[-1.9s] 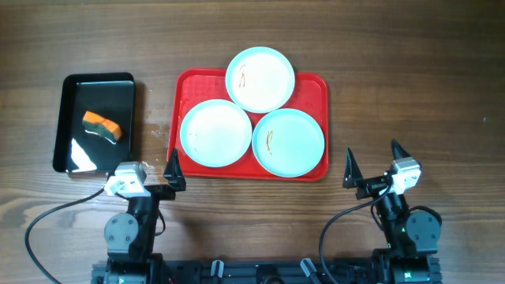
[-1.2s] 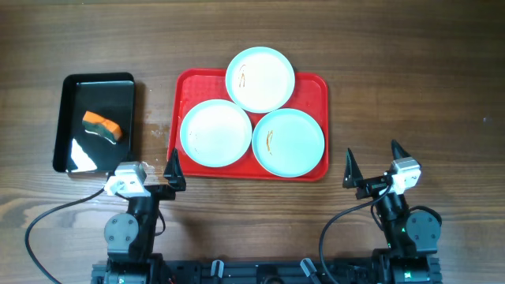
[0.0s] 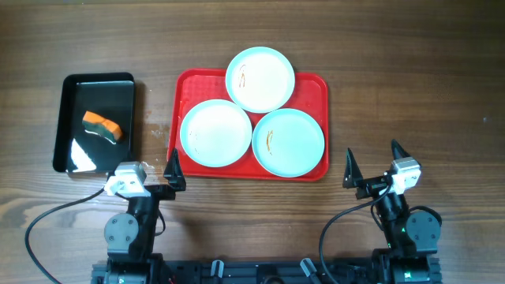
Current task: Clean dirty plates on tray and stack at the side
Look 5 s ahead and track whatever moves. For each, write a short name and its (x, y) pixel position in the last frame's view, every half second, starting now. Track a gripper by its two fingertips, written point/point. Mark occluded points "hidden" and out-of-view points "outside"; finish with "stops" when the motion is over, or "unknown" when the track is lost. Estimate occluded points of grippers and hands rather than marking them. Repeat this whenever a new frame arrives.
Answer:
robot's left gripper: (130, 153)/(170, 151) (130, 153)/(170, 151) (130, 153)/(170, 151) (130, 153)/(170, 151) (130, 153)/(170, 151) (130, 153)/(170, 151) (147, 150)/(182, 153) (178, 154)/(202, 170) (109, 131)/(146, 108) (81, 142)/(102, 109) (84, 139)/(95, 120)

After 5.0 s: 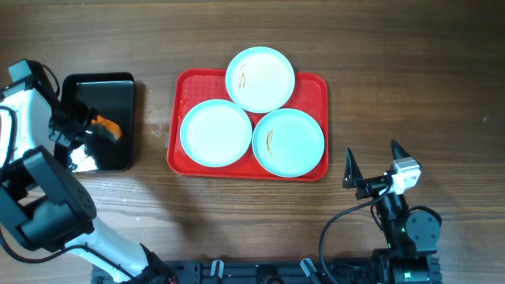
orange and green sponge: (102, 127) (103, 127) (108, 124) (111, 122) (112, 124) (112, 125) (112, 125) (111, 130) (112, 131) (110, 132) (106, 133)
robot's left gripper: (84, 139)/(95, 120) (94, 142)/(102, 127) (99, 130)/(108, 112) (102, 125)/(108, 113) (98, 133)/(110, 108) (93, 131)/(109, 100) (97, 128)/(104, 116) (92, 137)/(108, 110) (101, 138)/(118, 110) (103, 133)/(105, 130) (96, 118)/(96, 117)

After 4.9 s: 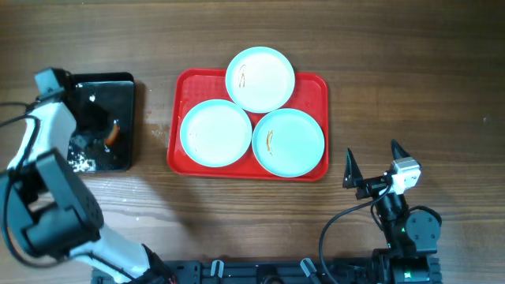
orange and green sponge: (107, 133) (98, 131) (92, 129) (93, 123) (93, 118) (92, 116) (95, 116) (84, 64) (155, 94) (198, 127) (204, 134)
robot's left gripper: (101, 127)/(101, 127) (60, 76)/(60, 76) (77, 119)/(77, 119) (62, 77)/(62, 77) (65, 86)/(65, 86) (95, 125)/(95, 125) (58, 67)/(58, 67) (87, 84)/(87, 84) (157, 93)/(157, 93) (225, 125)/(225, 125) (213, 129)/(213, 129)

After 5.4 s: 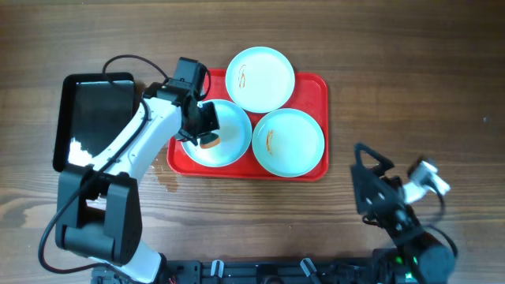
orange and green sponge: (208, 140) (207, 140) (205, 140) (203, 139) (199, 139) (191, 139) (188, 141) (192, 142) (202, 145) (208, 145) (204, 139)
robot's left gripper: (207, 129)/(207, 129) (203, 129)/(203, 129) (203, 129)/(203, 129) (203, 129)/(203, 129) (199, 129)/(199, 129) (185, 129)/(185, 129) (186, 131)/(186, 131) (190, 133)/(190, 133) (200, 131)/(201, 131) (209, 134)/(209, 134) (200, 132)/(200, 132)
robot's right gripper: (357, 164)/(359, 144) (345, 104)/(375, 108) (267, 85)/(281, 83) (239, 116)/(252, 114) (243, 117)/(254, 114) (243, 118)/(254, 115) (244, 121)/(252, 120) (247, 121)/(249, 121) (244, 124)/(244, 124) stops

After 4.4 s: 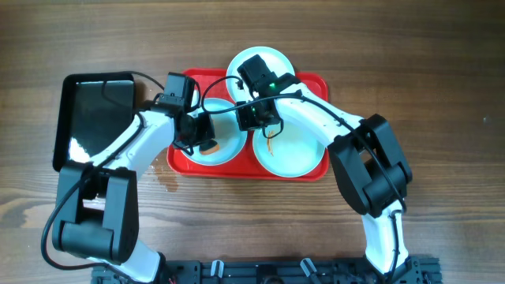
orange and green sponge: (208, 146) (205, 140) (201, 135) (207, 133) (209, 138) (197, 150) (216, 149) (207, 142) (194, 126) (187, 131) (187, 141)
light blue plate: (211, 132) (211, 132) (211, 132) (211, 133) (210, 135) (208, 139) (208, 136) (208, 136) (208, 136) (218, 116) (233, 88)
robot's left gripper: (208, 135)/(208, 135) (206, 131)/(206, 131) (186, 131)/(186, 131) (211, 126)/(211, 126) (197, 120)/(197, 120) (192, 141)/(192, 141) (215, 139)/(215, 139) (195, 143)/(195, 143) (183, 111)/(183, 111) (182, 127)/(182, 127) (183, 132)/(183, 132)
robot's right gripper: (244, 124)/(245, 124) (244, 124)/(245, 124) (244, 125)/(244, 124) (243, 126)/(243, 126) (243, 126)/(244, 126) (240, 127)/(240, 127) (241, 127)/(241, 127) (241, 127)/(241, 127) (241, 127)/(241, 127) (244, 108)/(244, 108) (273, 71)/(274, 71)

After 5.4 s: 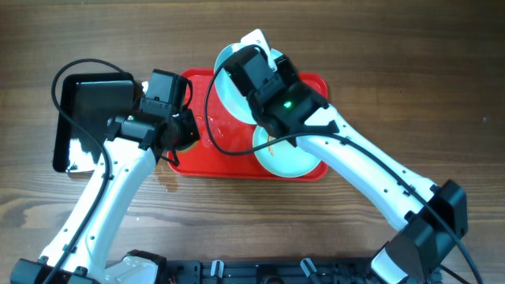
light blue plate: (245, 84) (249, 82) (252, 83) (235, 113) (313, 91) (378, 81) (385, 103) stops
light blue plate: (260, 80) (260, 80) (260, 80) (260, 80) (260, 80) (260, 80) (260, 80) (260, 80) (260, 80) (250, 82) (219, 107)
robot's right gripper: (273, 66)/(274, 66) (266, 66)/(266, 66) (273, 66)/(273, 65) (256, 87)/(256, 87) (330, 74)/(331, 74) (421, 94)/(422, 94) (397, 87)/(411, 105) (284, 65)/(317, 70) (285, 71)/(307, 73) (280, 82)/(282, 82) (244, 100)/(245, 100)

